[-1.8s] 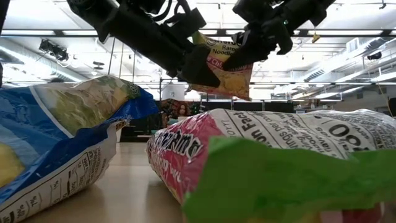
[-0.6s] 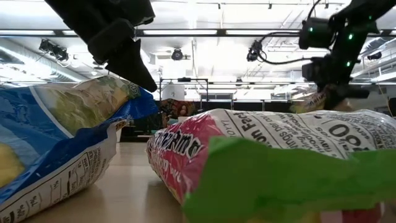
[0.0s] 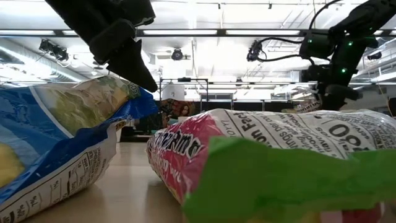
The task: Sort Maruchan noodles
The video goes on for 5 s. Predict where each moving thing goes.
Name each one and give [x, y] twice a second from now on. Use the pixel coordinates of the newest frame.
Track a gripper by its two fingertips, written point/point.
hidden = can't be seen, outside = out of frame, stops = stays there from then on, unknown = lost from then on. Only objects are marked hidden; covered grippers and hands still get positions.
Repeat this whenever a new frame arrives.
Maruchan lime chili shrimp ramen packet: [307, 120] [297, 121] [283, 121] [269, 105] [280, 110] [298, 110] hidden hidden hidden hidden hidden
Maruchan lime chili shrimp ramen packet: hidden hidden [328, 120] [312, 120] [312, 119] [313, 113] [306, 114] [300, 115] [294, 117] [293, 118] [291, 119]
white plastic bin with handle slot: hidden hidden [322, 128] [308, 128] [309, 128] [313, 125] [306, 126] [299, 127] [293, 128] stops
robot's left gripper: [153, 88]/[158, 90] [193, 66]/[204, 59] [215, 102]/[228, 97] [240, 128]/[256, 126] [253, 123]/[270, 123] [255, 120]/[270, 121] [240, 139]/[254, 146] [260, 115]/[279, 112] [298, 131]/[324, 132] [291, 133]/[313, 135] [277, 104]/[293, 108]
robot's right gripper: [319, 125]/[316, 123] [304, 120]/[302, 120] [285, 120]/[287, 122] [277, 108]/[272, 108] [296, 112]/[286, 112] [299, 106]/[287, 108] [290, 111]/[286, 112] [272, 107]/[272, 108] [274, 105]/[272, 106] [284, 123]/[282, 123] [281, 100]/[274, 99]

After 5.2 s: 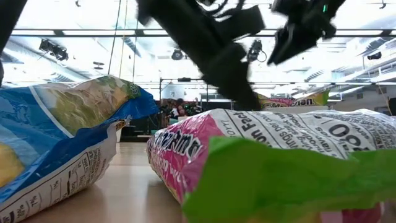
Maruchan lime chili shrimp ramen packet: [288, 168] [288, 168] [280, 165] [273, 161] [275, 158] [274, 157] [285, 149] [288, 144] [281, 114] [275, 64] [271, 49]
blue snack bag: [53, 146] [53, 146] [40, 132] [27, 117] stops
robot's left gripper: [255, 102]/[263, 110] [183, 130]/[169, 137] [142, 160]/[113, 173] [151, 172]/[120, 182] [155, 171]/[125, 183] [187, 162]/[178, 169] [180, 166]/[167, 172] [172, 152]/[158, 158] [164, 155]/[151, 161] [154, 141]/[139, 146] [163, 89]/[148, 84]
robot's right gripper: [274, 64]/[267, 64] outside/[267, 1] outside/[326, 49] [318, 153]/[288, 124] [371, 78]/[310, 73] [326, 129]/[261, 97] [324, 158]/[291, 123] [328, 176]/[298, 144] [309, 152]/[308, 151] [287, 38]/[286, 38] [273, 25]/[273, 25]

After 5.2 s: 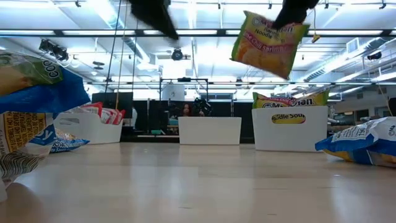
Maruchan lime chili shrimp ramen packet: [269, 45] [288, 95] [290, 114] [292, 120] hidden hidden hidden hidden hidden hidden hidden
Maruchan lime chili shrimp ramen packet: [291, 119] [291, 119] [291, 119] [292, 120] [292, 121] [293, 121] [295, 121] [295, 121] [297, 122] stops
white plastic bin with handle slot: [290, 129] [290, 129] [290, 129] [292, 129] [292, 129] [293, 129] [295, 129] [295, 129] [297, 130] stops
robot's left gripper: [177, 42]/[167, 26] [193, 18]/[187, 4] [186, 26]/[183, 14] [185, 27]/[181, 16] [174, 29]/[169, 16] [168, 49]/[165, 44] [160, 57]/[159, 53] [159, 58]/[158, 54] [155, 58]/[153, 55] [153, 60]/[150, 56] [90, 87]/[84, 80]
robot's right gripper: [273, 32]/[273, 32] [288, 79]/[288, 79] [292, 104]/[292, 104] [293, 105]/[294, 105] [292, 113]/[293, 110] [297, 114]/[298, 108] [298, 101]/[299, 95] [289, 102]/[293, 102] [293, 121]/[295, 121] [301, 117]/[301, 117] [280, 86]/[280, 86]

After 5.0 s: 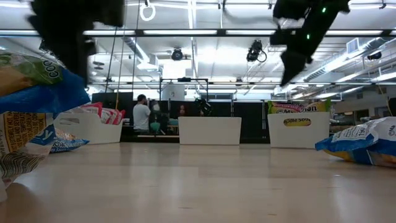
Maruchan lime chili shrimp ramen packet: hidden hidden hidden hidden hidden [176, 144] [218, 146] [218, 146] [231, 145] [243, 144] [250, 143]
blue snack bag: [51, 141] [51, 141] [51, 141] [51, 141] [68, 140] [85, 139] [90, 139] stops
robot's left gripper: [90, 87]/[84, 80] outside outside outside [4, 156]/outside [141, 154]/[146, 153] [184, 136]/[190, 132] [139, 82]/[137, 77] [119, 75]/[117, 69] [118, 67]/[116, 61] [116, 64]/[115, 57]
robot's right gripper: [280, 86]/[280, 86] [259, 62]/[259, 62] [259, 79]/[259, 79] [262, 66]/[262, 66] [263, 49]/[263, 49] [262, 52]/[262, 53] [221, 90]/[221, 91] [187, 114]/[189, 102] [217, 157]/[216, 143] [242, 134]/[242, 134] [252, 55]/[252, 55]

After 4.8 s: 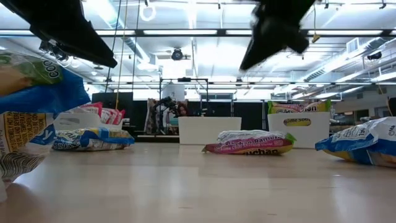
Maruchan lime chili shrimp ramen packet: [250, 143] [250, 143] [250, 143] [246, 142] [246, 141] [247, 122] [265, 86] [288, 77] [293, 90] [293, 97] [297, 106]
robot's left gripper: [117, 64]/[115, 57] [118, 63]/[117, 56] [125, 67]/[126, 61] [126, 69]/[127, 63] [126, 69]/[127, 63] [125, 69]/[126, 63] [124, 71]/[125, 65] [124, 70]/[125, 64] [125, 69]/[126, 62] stops
robot's right gripper: [243, 71]/[243, 71] [262, 82]/[259, 80] [263, 146]/[251, 127] [257, 155]/[249, 138] [254, 152]/[250, 141] [251, 134]/[251, 134] [262, 51]/[262, 51] [294, 55]/[295, 55] [295, 79]/[295, 79] [292, 81]/[292, 81] [294, 85]/[294, 85]

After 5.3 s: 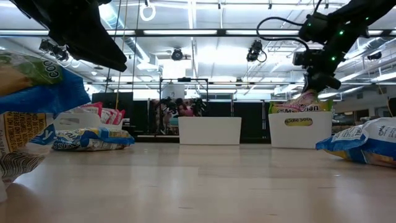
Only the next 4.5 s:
Maruchan lime chili shrimp ramen packet: [299, 113] [298, 114] [298, 114] [298, 121] [299, 121] [299, 122] hidden hidden hidden [303, 123]
Maruchan lime chili shrimp ramen packet: [300, 123] [297, 124] [297, 124] [297, 124] [297, 124] [296, 123] [296, 122] [296, 122] [298, 123] [317, 124]
white plastic bin with handle slot: [300, 130] [298, 131] [298, 131] [298, 131] [298, 130] [298, 130] [297, 130] [297, 130] [299, 130] [311, 131]
robot's left gripper: [126, 68]/[128, 61] [126, 69]/[127, 62] [124, 70]/[125, 63] [128, 72]/[130, 65] [127, 72]/[128, 65] [127, 72]/[128, 64] [126, 73]/[127, 65] [131, 70]/[133, 63] [130, 70]/[131, 63] [78, 86]/[75, 81]
robot's right gripper: [300, 101]/[300, 100] [298, 97]/[298, 97] [299, 96]/[298, 93] [306, 116]/[306, 114] [296, 100]/[295, 99] [299, 115]/[299, 114] [284, 102]/[284, 102] [270, 88]/[269, 88] [304, 125]/[301, 121] [335, 127]/[331, 122]

